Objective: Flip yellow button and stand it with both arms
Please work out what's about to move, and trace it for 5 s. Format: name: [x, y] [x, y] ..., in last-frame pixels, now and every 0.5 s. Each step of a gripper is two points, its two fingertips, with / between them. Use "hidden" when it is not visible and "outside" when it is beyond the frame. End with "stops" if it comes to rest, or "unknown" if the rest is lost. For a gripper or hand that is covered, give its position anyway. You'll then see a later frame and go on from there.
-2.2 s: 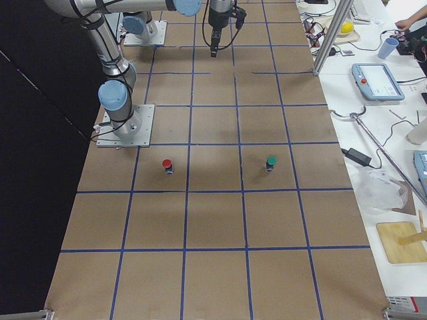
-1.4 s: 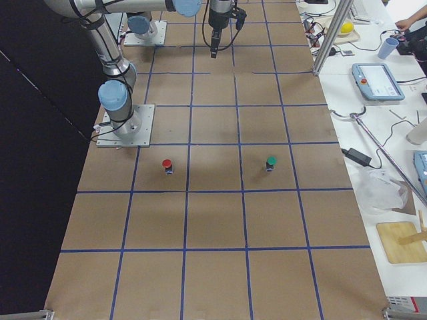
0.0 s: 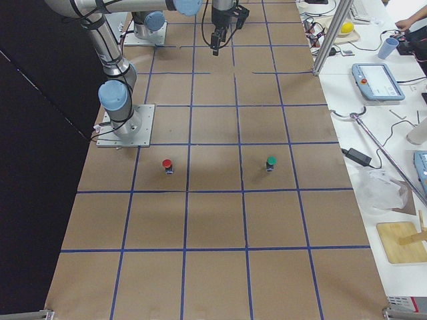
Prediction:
robot's left gripper: [217, 2]/[218, 7] [215, 9]/[216, 14] [214, 11]/[215, 14] [215, 11]/[215, 13] [216, 15]/[217, 15] [217, 18]/[217, 16] [218, 20]/[218, 16] [224, 22]/[224, 17] [226, 24]/[226, 18] [225, 20]/[225, 14] [223, 18]/[222, 12]
robot's right gripper: [222, 43]/[215, 55] [221, 43]/[214, 55] [219, 39]/[211, 52] [215, 32]/[206, 45] [218, 24]/[204, 36] [223, 15]/[207, 26] [226, 13]/[210, 23] [229, 17]/[212, 26] [229, 18]/[212, 26] [232, 16]/[215, 24] [237, 17]/[219, 24]

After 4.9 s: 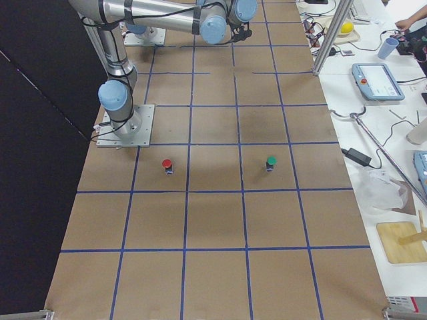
yellow push button: hidden hidden hidden hidden hidden hidden hidden hidden [228, 89] [234, 124] [232, 140]
robot's left gripper: [223, 19]/[222, 12] [223, 18]/[222, 12] [223, 18]/[222, 11] [223, 17]/[222, 10] [223, 17]/[222, 10] [223, 19]/[222, 7] [223, 16]/outside [221, 4]/outside outside outside outside
robot's right gripper: [237, 17]/[219, 24] [238, 18]/[220, 24] [237, 18]/[220, 23] [235, 19]/[221, 23] [232, 19]/[224, 22] [232, 19]/[224, 21] [236, 22]/[228, 26] [234, 46]/[229, 52] [242, 81]/[239, 88] [244, 114]/[244, 121] [237, 137]/[237, 145]

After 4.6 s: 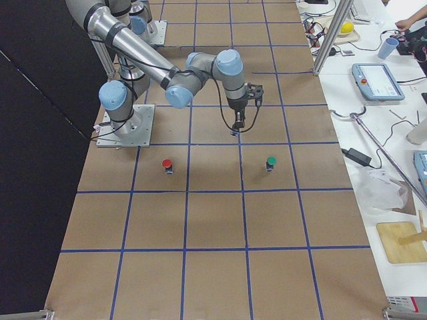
yellow push button: [235, 131] [231, 142] [228, 153] [224, 164] [224, 166] [223, 166] [223, 167] [223, 166] [224, 164] stops
robot's right gripper: [243, 120]/[242, 127] [236, 139]/[236, 147] [231, 147]/[231, 155] [231, 152]/[231, 160] [230, 154]/[230, 162] [230, 154]/[230, 162] [230, 155]/[230, 163] [229, 153]/[229, 165] [229, 152]/[229, 166] [230, 148]/[229, 167] [236, 131]/[234, 151]

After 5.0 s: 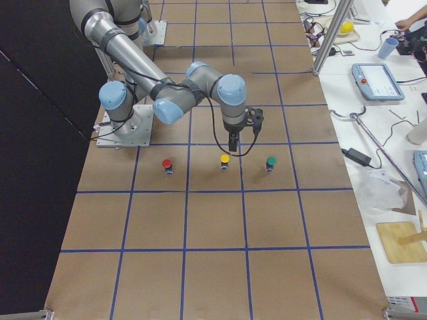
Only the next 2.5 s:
robot's right gripper: [237, 129]/[234, 149] [237, 92]/[233, 109] [226, 60]/[222, 74] [219, 42]/[215, 55] [213, 42]/[210, 55] [213, 47]/[209, 60]

